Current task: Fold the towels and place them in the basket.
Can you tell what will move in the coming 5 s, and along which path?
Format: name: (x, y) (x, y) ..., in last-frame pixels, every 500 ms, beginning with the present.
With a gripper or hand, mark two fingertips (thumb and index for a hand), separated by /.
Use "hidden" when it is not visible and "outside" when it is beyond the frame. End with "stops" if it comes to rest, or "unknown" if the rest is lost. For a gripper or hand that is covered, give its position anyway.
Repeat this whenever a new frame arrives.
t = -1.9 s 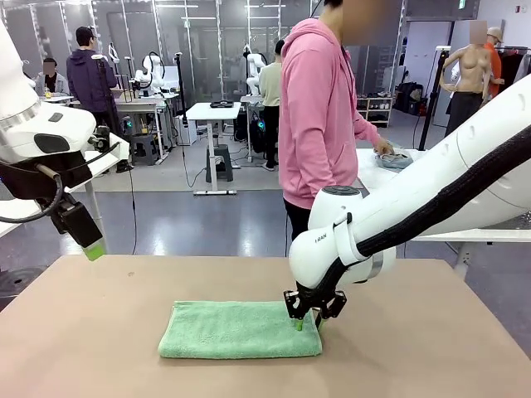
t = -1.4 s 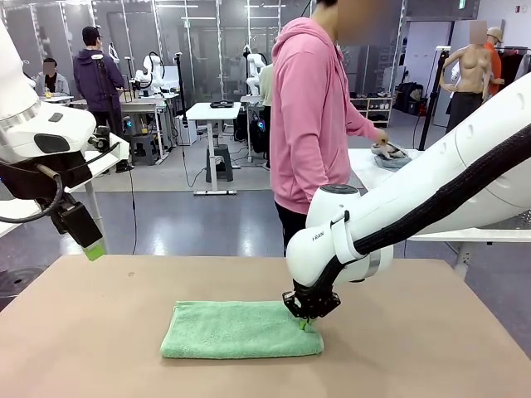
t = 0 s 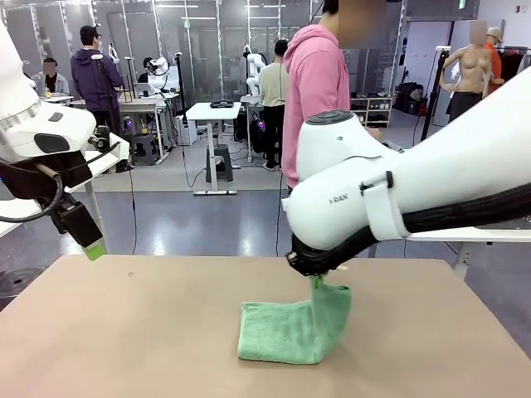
green towel: (295, 328) (290, 329) (284, 329) (278, 330) stops
light gray towel: (387, 153) hidden hidden hidden (410, 108) hidden hidden hidden hidden (383, 174) (383, 174)
hand on the right: (377, 139)/(382, 136) outside outside outside (402, 100)/(407, 94) outside outside outside outside outside outside
robot's right gripper: (320, 283)/(318, 284) (277, 299)/(276, 299) (267, 308)/(250, 311) (265, 306)/(242, 309) (275, 300)/(238, 305) (274, 300)/(237, 305) (274, 300)/(237, 305) (275, 300)/(237, 304) (323, 301)/(284, 294) (338, 323)/(305, 305) (328, 330)/(300, 309)

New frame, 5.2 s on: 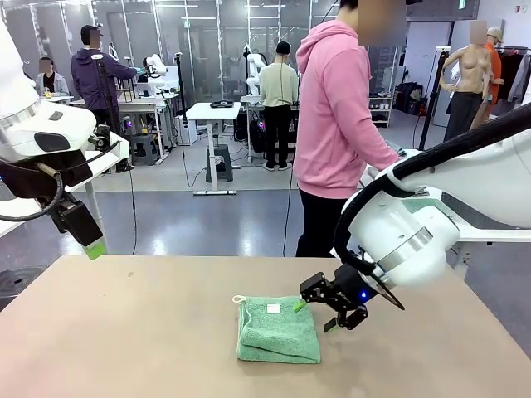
green towel: (278, 330) (278, 330) (275, 330) (263, 329) (261, 330) (261, 330) (303, 323) (349, 324) (395, 325) (431, 328) (431, 332)
light gray towel: (383, 174) (383, 174) (382, 168) (383, 162) (383, 161) (382, 172) (383, 177) (385, 177) (386, 178) (386, 179) (388, 183)
hand on the left: outside outside (352, 201)/(348, 208) (347, 199)/(343, 206) (348, 204)/(344, 211) (339, 212)/(335, 219) (335, 215)/(331, 220) (357, 203)/(353, 208) (378, 190)/(375, 196) (396, 180)/(394, 187) (401, 179)/(400, 186)
hand on the right: outside (377, 165)/(384, 166) (376, 156)/(387, 158) (374, 145)/(386, 145) (377, 142)/(390, 143) (387, 158)/(398, 158) (382, 172)/(392, 172) outside outside outside outside
robot's right gripper: (324, 331)/(296, 310) (315, 335)/(287, 313) (297, 330)/(292, 326) (293, 331)/(287, 327) (289, 330)/(287, 329) (289, 330)/(287, 329) (322, 316)/(320, 315) (406, 314)/(404, 313) (451, 318)/(449, 317) (471, 321)/(445, 311) (471, 321)/(441, 310)

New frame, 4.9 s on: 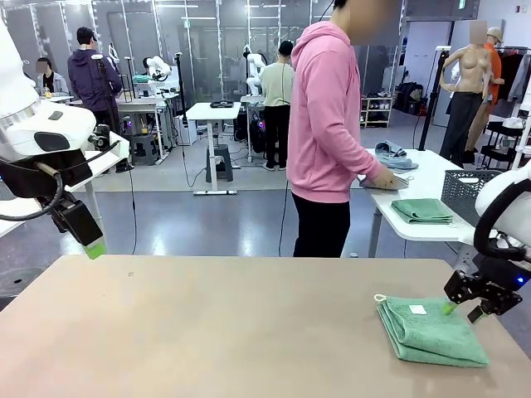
light blue towel: (395, 162) (395, 162) (395, 162) (395, 162) (395, 162) (395, 162) (395, 162) (396, 161) (398, 158) (386, 151) (364, 141)
light gray towel: (385, 182) (401, 185) (430, 193) (429, 199) (428, 205) stops
hand on the left: (396, 179)/(396, 187) (420, 177)/(418, 184) (451, 188)/(451, 197) (399, 205)/(397, 212) (348, 222)/(344, 227) (347, 227)/(342, 232) (358, 229)/(353, 235) (360, 223)/(354, 230) (346, 208)/(342, 214) (342, 181)/(340, 186) (344, 146)/(345, 152)
hand on the right: outside outside outside outside outside outside outside (371, 151)/(375, 154) (381, 145)/(387, 144) (376, 133)/(383, 132) (360, 117)/(368, 118)
robot's right gripper: (469, 321)/(445, 312) (468, 321)/(436, 310) (470, 322)/(438, 310) (476, 312)/(444, 300) outside/(512, 249) outside outside stops

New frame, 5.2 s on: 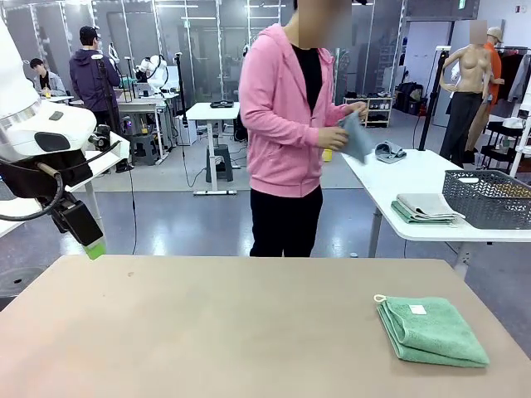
light blue towel: (355, 138) (288, 160) (257, 202) (249, 212) (237, 228) (238, 341) (238, 334) (236, 329) stops
hand on the left: (345, 133)/(348, 138) (278, 140)/(278, 148) (233, 162)/(235, 169) (205, 165)/(205, 173) (170, 148)/(169, 155) (185, 283)/(179, 291) (188, 280)/(183, 288) (198, 264)/(194, 273) (217, 248)/(215, 255) (224, 249)/(220, 255) (253, 246)/(248, 252)
hand on the right: (354, 111)/(363, 113) (303, 134)/(302, 142) (293, 166)/(291, 174) (296, 169)/(296, 176) (306, 149)/(313, 156) (302, 278)/(302, 290) (302, 275)/(302, 287) (313, 261)/(319, 271) (326, 238)/(338, 245) (308, 222)/(315, 230) (310, 206)/(314, 213)
robot's left gripper: (97, 254)/(71, 230) (97, 254)/(71, 230) (97, 254)/(71, 230) (97, 254)/(71, 230) (97, 254)/(71, 230) (97, 254)/(71, 230) (97, 254)/(71, 230) (97, 254)/(71, 230) (97, 254)/(71, 230) (97, 254)/(73, 229) (117, 269)/(119, 230)
robot's right gripper: outside outside outside outside outside outside outside outside outside outside (486, 237)/(484, 273)

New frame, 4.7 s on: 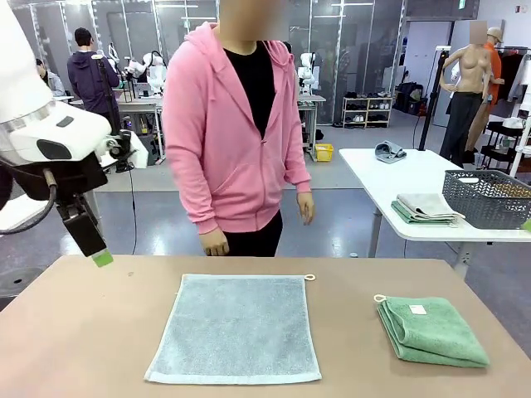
dark gray towel: (390, 152) hidden hidden hidden (390, 152) hidden (386, 151) (377, 158) (376, 164) (375, 168) (373, 173)
hand on the left: (227, 250)/(222, 255) (270, 244)/(265, 250) (313, 238)/(308, 245) (348, 234)/(342, 240) outside outside (374, 161)/(371, 168) (383, 136)/(383, 143) (390, 140)/(390, 146) (394, 150)/(393, 156) (388, 162)/(386, 168)
hand on the right: (301, 216)/(305, 224) (315, 200)/(320, 205) (330, 183)/(334, 187) (345, 166)/(350, 167) (355, 156)/(362, 154) outside (378, 137)/(387, 134) (376, 137)/(382, 135) outside outside outside
robot's left gripper: (104, 259)/(88, 228) (121, 278)/(132, 238) (129, 317)/(146, 281) (129, 316)/(146, 280) (129, 367)/(148, 324) (146, 396)/(161, 354) outside/(163, 361) outside/(162, 366) outside/(159, 366) (158, 386)/(160, 378) (160, 385)/(162, 376)
robot's right gripper: outside (425, 255)/(431, 300) (365, 278)/(367, 323) (362, 278)/(364, 324) (338, 302)/(340, 346) (322, 331)/(325, 372) (319, 348)/(326, 388) (315, 362)/outside (313, 365)/outside (312, 381)/(313, 391) (308, 372)/(309, 385)

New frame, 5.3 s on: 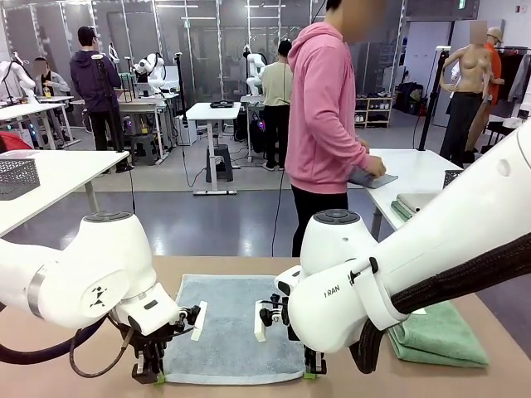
light blue towel: (236, 329) (235, 330) (232, 342) (234, 333) (237, 333) (243, 322) stops
dark gray towel: (371, 176) (410, 149) (455, 135) hidden hidden hidden hidden hidden hidden hidden hidden
hand on the left: (385, 169)/(382, 175) (434, 125)/(435, 133) (446, 112)/(447, 120) outside outside outside outside outside outside outside outside
hand on the right: (364, 150)/(369, 149) (411, 114)/(417, 114) (412, 105)/(420, 104) outside outside outside outside outside outside outside outside
robot's left gripper: (160, 382)/(161, 378) (161, 372)/(161, 372) (159, 364)/(159, 364) (155, 343)/(155, 342) (167, 305)/(168, 305) (175, 292)/(175, 291) (180, 287)/(181, 283) (177, 293)/(180, 275) (180, 296)/(181, 274) (179, 297)/(180, 274) (182, 288)/(182, 266)
robot's right gripper: (309, 376)/(309, 378) (305, 371)/(305, 373) (304, 356)/(304, 357) (307, 331)/(307, 333) (302, 308)/(302, 309) (311, 293)/(311, 294) (310, 294)/(309, 298) (312, 274)/(311, 298) (314, 275)/(313, 298) (314, 274)/(313, 297) (312, 267)/(308, 291)

